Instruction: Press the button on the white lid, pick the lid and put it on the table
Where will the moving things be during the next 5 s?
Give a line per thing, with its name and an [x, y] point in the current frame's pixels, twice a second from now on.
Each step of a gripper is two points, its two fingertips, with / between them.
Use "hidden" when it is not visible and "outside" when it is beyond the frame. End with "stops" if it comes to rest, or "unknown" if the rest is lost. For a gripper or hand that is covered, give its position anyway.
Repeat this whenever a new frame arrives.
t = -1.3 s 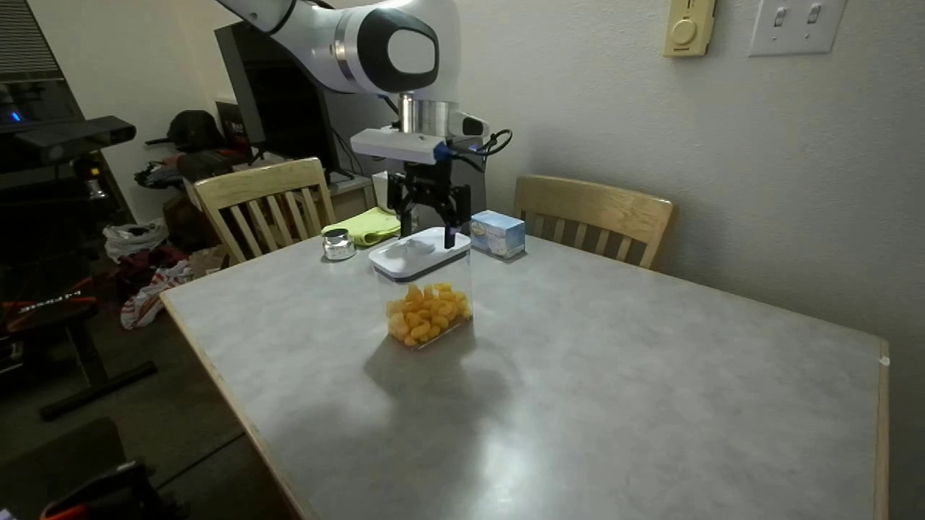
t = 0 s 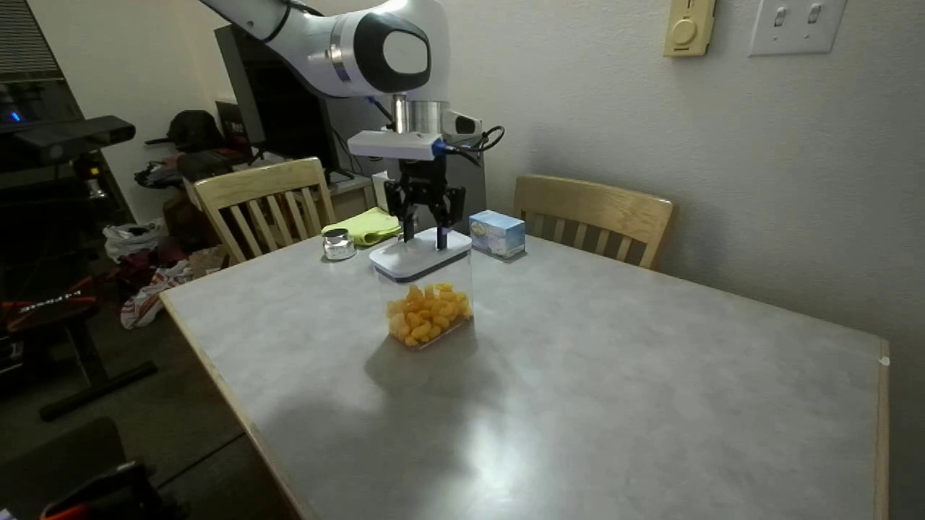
white lid: [421, 253] [419, 253] [419, 251] [421, 244] [428, 227] [442, 213] [462, 209] [485, 230] [494, 274] [504, 319] [503, 360]
gripper: [442, 247]/[411, 242] [437, 245]/[413, 242] [437, 245]/[413, 242] [439, 237]/[415, 233] [446, 219]/[421, 216] [458, 198]/[433, 196] [484, 200]/[457, 198] [507, 220]/[477, 216] [516, 269]/[485, 263] [526, 313]/[494, 306] [523, 353]/[493, 346]

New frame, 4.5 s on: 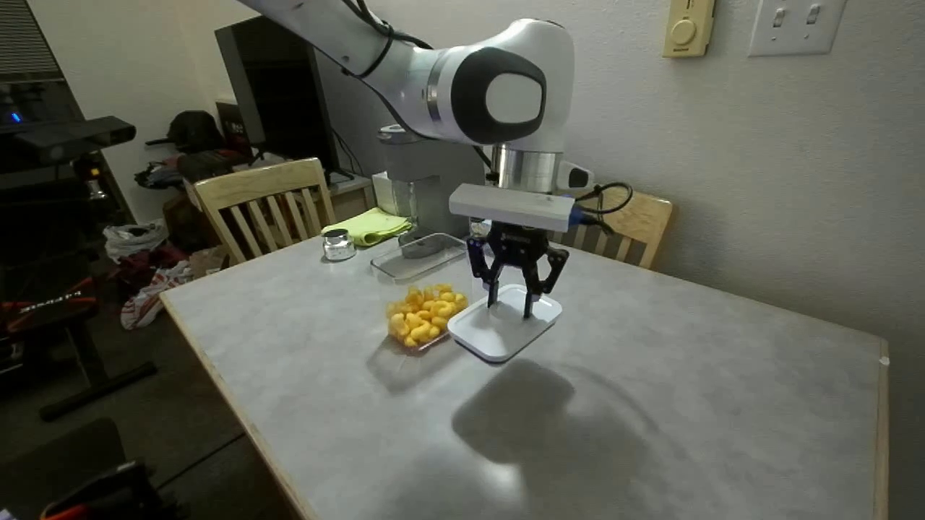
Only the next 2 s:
white lid: [504, 322] [503, 363] stops
gripper: [526, 316]/[495, 308] [523, 355]/[492, 348] [524, 357]/[494, 350] [541, 339]/[488, 328] [547, 301]/[489, 290]

